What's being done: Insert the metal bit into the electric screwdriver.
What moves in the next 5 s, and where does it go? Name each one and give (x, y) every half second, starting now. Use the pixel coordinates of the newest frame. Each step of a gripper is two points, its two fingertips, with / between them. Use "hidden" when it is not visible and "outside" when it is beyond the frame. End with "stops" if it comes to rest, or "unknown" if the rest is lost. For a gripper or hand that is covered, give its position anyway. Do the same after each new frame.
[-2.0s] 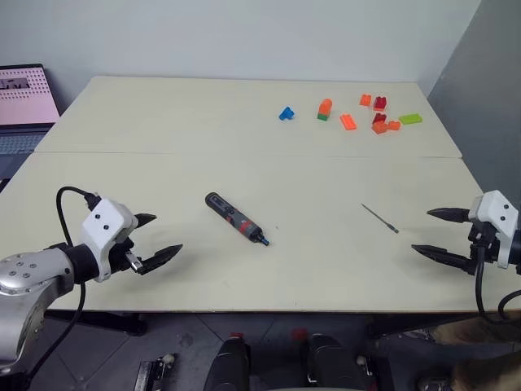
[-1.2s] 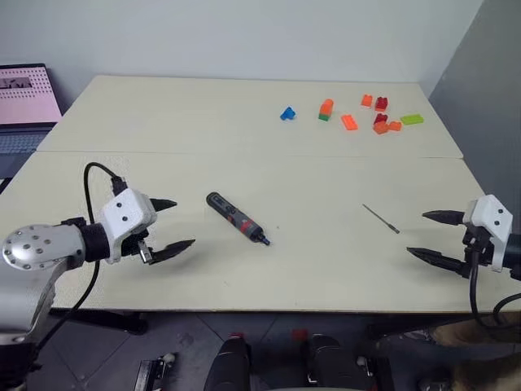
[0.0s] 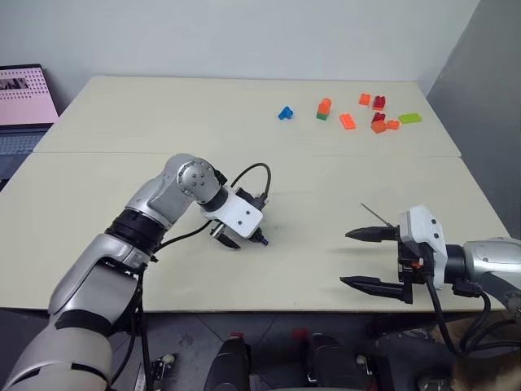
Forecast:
electric screwdriver: (236, 218) (236, 218) (238, 218) (256, 204) (288, 195) (286, 197) (278, 202) (276, 202) (284, 184) (287, 189) (287, 190)
left gripper: (259, 213)/(240, 248) (260, 219)/(247, 246) (260, 225)/(251, 242) (279, 201)/(274, 217) (298, 171)/(309, 183) (288, 168)/(305, 178) (275, 175)/(294, 184) (271, 177)/(289, 186) (281, 157)/(299, 167) (284, 163)/(303, 173) (284, 164)/(302, 173)
right gripper: (344, 235)/(339, 279) (339, 232)/(334, 276) (337, 233)/(332, 277) (341, 222)/(334, 267) (340, 188)/(328, 231) (334, 178)/(321, 220) (337, 180)/(323, 220) (350, 179)/(334, 215) (394, 185)/(373, 207) (396, 202)/(378, 220) (391, 210)/(382, 221)

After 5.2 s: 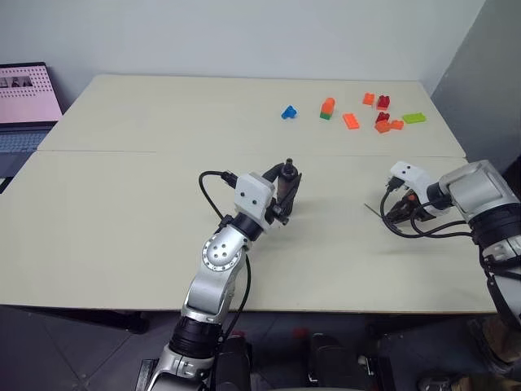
electric screwdriver: (287, 190) (286, 190) (279, 187) (275, 179) (280, 176) (280, 184) (278, 190) (278, 191) (279, 195) (280, 200) (279, 200)
metal bit: (382, 219) (371, 203) (351, 142) (333, 77) (318, 72) (300, 95) (285, 106) (277, 119) (280, 120) (284, 122) (281, 125)
left gripper: (284, 164)/(302, 173) (283, 164)/(301, 173) (276, 160)/(294, 169) (272, 152)/(290, 161) (276, 149)/(294, 158) (276, 157)/(293, 167) (276, 165)/(293, 176) (275, 166)/(292, 176) (277, 169)/(294, 181) (279, 173)/(295, 185) (278, 173)/(294, 186)
right gripper: (388, 214)/(383, 221) (373, 202)/(371, 205) (351, 145)/(349, 149) (330, 85)/(328, 89) (315, 80)/(314, 85) (299, 102)/(297, 106) (285, 113)/(283, 117) (277, 124)/(275, 129) (279, 125)/(278, 129) (283, 127)/(281, 132) (280, 131)/(278, 135)

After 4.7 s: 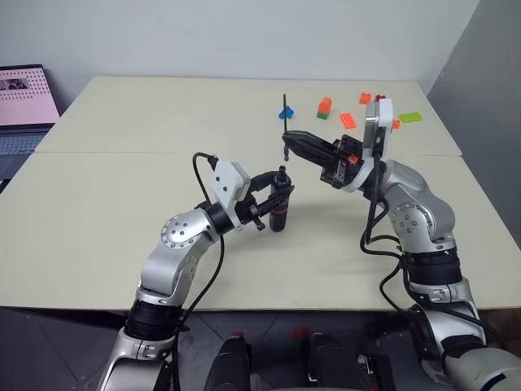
metal bit: (286, 128) (278, 123) (276, 130) (279, 136) (278, 136) (278, 137) (280, 138) stops
right gripper: (284, 134)/(282, 138) (277, 129)/(275, 133) (275, 137)/(273, 141) (278, 141)/(277, 145) (277, 141)/(276, 145) (277, 142)/(275, 146) stops

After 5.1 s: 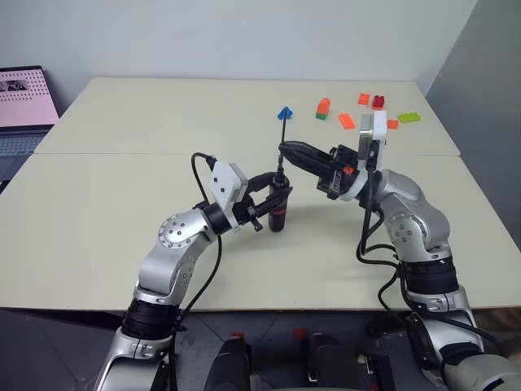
electric screwdriver: (278, 200) (278, 200) (278, 201) (278, 201) (278, 201) (278, 202) (278, 202) (278, 202) (278, 201) (242, 184) (242, 198)
metal bit: (283, 139) (283, 142) (278, 144) (280, 145) (287, 148) (279, 150) (278, 151) (282, 152) (284, 149) (282, 162) (296, 201)
left gripper: (277, 174)/(293, 187) (277, 174)/(293, 187) (277, 175)/(292, 188) (277, 176)/(293, 189) (277, 176)/(293, 189) (275, 176)/(292, 189) (275, 177)/(291, 190) (275, 178)/(291, 191) (277, 175)/(293, 188) (256, 167)/(263, 183) (263, 186)/(266, 212)
right gripper: (281, 143)/(279, 147) (282, 145)/(281, 149) (278, 147)/(276, 152) (279, 153)/(278, 157) (285, 156)/(283, 160) (279, 156)/(277, 160) (278, 157)/(276, 161) (276, 175)/(273, 185) (303, 151)/(287, 181) (349, 157)/(335, 194) (364, 166)/(351, 211)

